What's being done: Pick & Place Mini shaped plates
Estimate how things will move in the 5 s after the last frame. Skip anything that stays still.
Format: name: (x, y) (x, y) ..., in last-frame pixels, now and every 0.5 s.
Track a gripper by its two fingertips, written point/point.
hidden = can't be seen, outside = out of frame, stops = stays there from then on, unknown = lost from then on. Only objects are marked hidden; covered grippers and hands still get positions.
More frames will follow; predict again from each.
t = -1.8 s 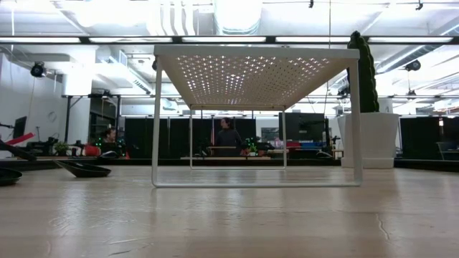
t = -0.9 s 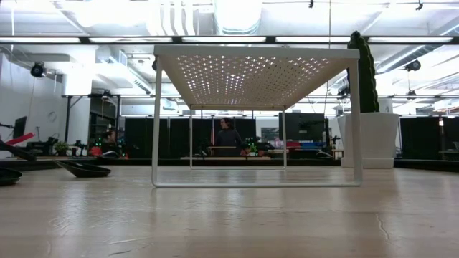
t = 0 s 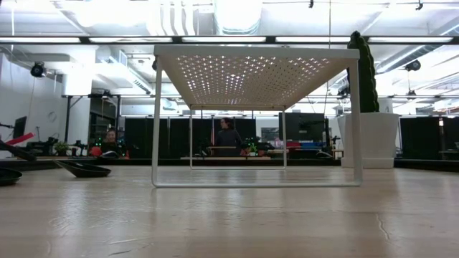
dark square mini plate: hidden hidden hidden hidden hidden hidden hidden hidden (417, 17) (313, 11) (275, 32)
robot's right gripper: outside outside outside outside outside outside outside outside outside outside (280, 27)/(280, 27)

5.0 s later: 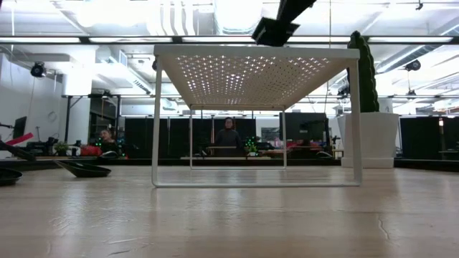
robot's right gripper: (280, 27)/(280, 27) (283, 51)/(283, 51) (281, 60)/(281, 60) (278, 57)/(278, 57) (278, 61)/(277, 59) (284, 54)/(282, 50) (319, 26)/(313, 27) outside outside outside outside

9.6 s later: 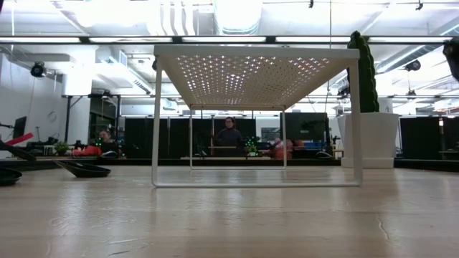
dark oval mini plate: hidden hidden (379, 1) (329, 18) (305, 39) (296, 40) (287, 44) hidden hidden hidden hidden
robot's left gripper: outside outside outside outside outside outside outside outside outside outside (100, 46)/(79, 26)
robot's right gripper: outside outside (359, 1)/(359, 1) (302, 16)/(302, 16) (276, 31)/(276, 31) (275, 31)/(275, 31) (267, 38)/(267, 38) (268, 53)/(268, 53) (269, 51)/(262, 52) outside outside

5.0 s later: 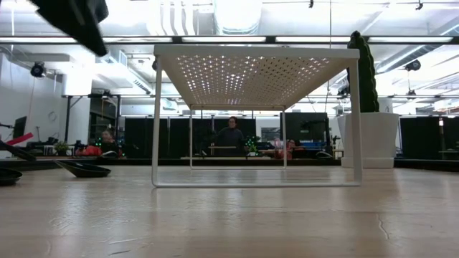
robot's left gripper: (100, 46)/(79, 26) (51, 95)/(4, 93) (29, 140)/outside (28, 161)/outside (5, 173)/(0, 174) (35, 124)/(35, 124) outside outside outside outside outside

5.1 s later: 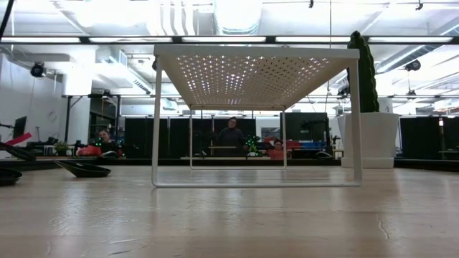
robot's right gripper: outside outside outside outside outside (289, 6)/(289, 6) (276, 28)/(276, 28) (266, 29)/(265, 29) (268, 21)/(268, 21) (282, 40)/(282, 40) (280, 32)/(280, 32)

